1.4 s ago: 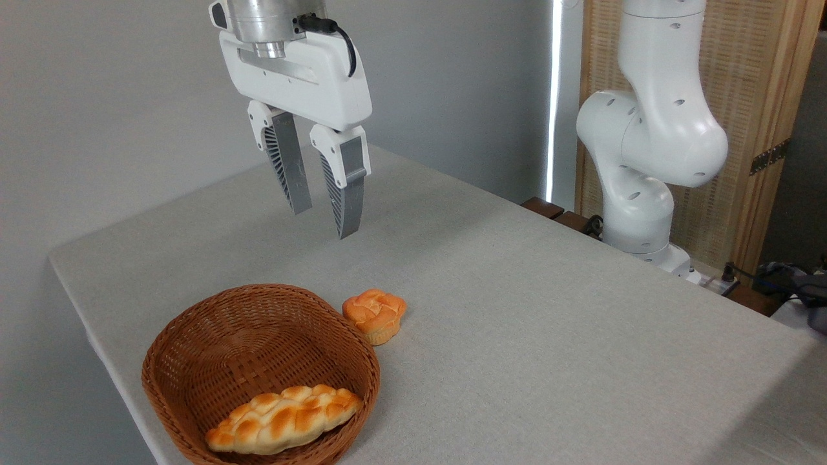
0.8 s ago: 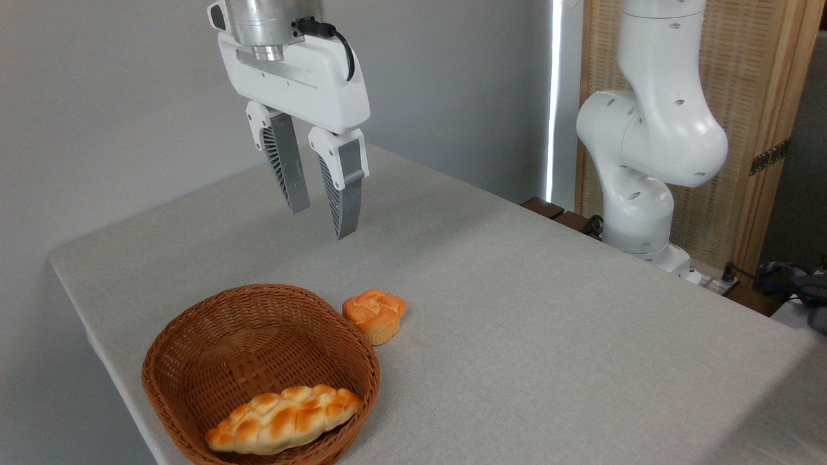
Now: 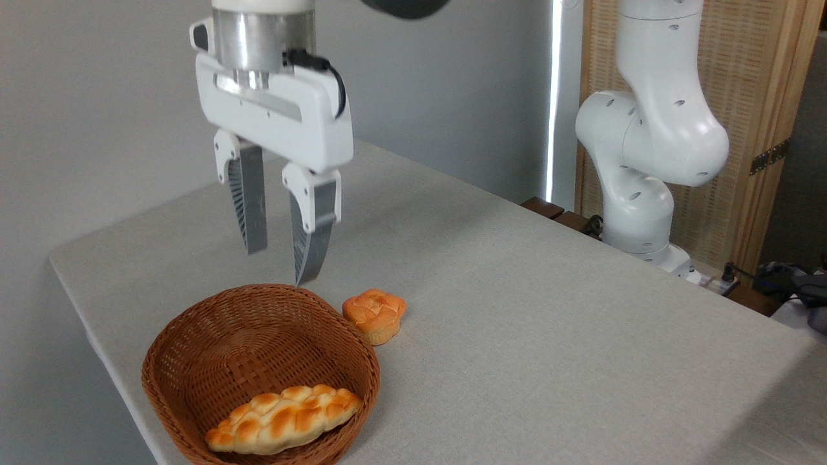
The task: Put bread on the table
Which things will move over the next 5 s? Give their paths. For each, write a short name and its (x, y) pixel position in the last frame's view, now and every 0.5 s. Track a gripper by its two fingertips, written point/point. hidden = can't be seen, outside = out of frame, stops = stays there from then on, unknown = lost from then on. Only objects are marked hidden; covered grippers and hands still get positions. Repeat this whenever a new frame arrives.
long braided bread loaf: (283, 420) (283, 420) (283, 420) (283, 420) (283, 420) (283, 420) (283, 412) (282, 391) (282, 371) (318, 300) (402, 280)
robot gripper: (257, 252)/(306, 283) (262, 305)/(308, 338) (266, 357)/(310, 394) (269, 392)/(310, 430) (270, 398)/(307, 431) (273, 400)/(304, 429) (272, 392)/(302, 419) (272, 373)/(298, 395) (271, 353)/(295, 371) (307, 280)/(332, 297) (390, 264)/(420, 278)

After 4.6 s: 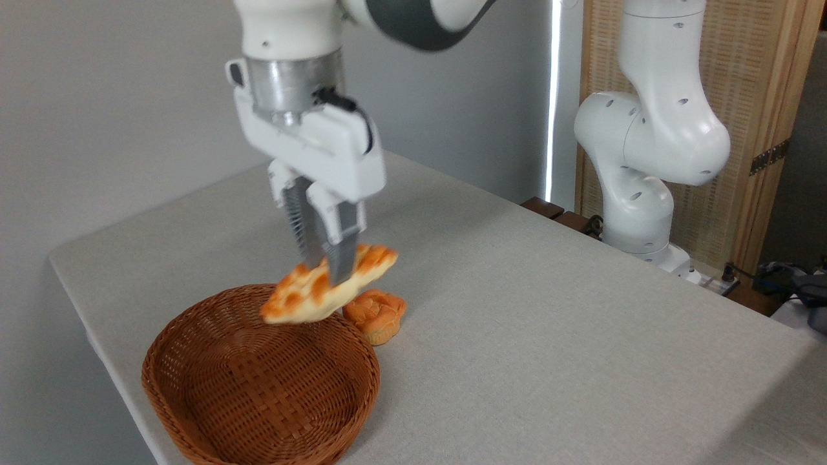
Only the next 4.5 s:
long braided bread loaf: (326, 285) (422, 279) (457, 284) (447, 296) (457, 313) (478, 328) stops
robot gripper: (314, 266)/(340, 283) (409, 263)/(440, 276) (443, 272)/(479, 281) (434, 284)/(474, 292) (431, 291)/(479, 299) (424, 284)/(479, 294) (378, 228)/(424, 252) (338, 197)/(376, 226) (316, 196)/(354, 226) (310, 196)/(351, 225)

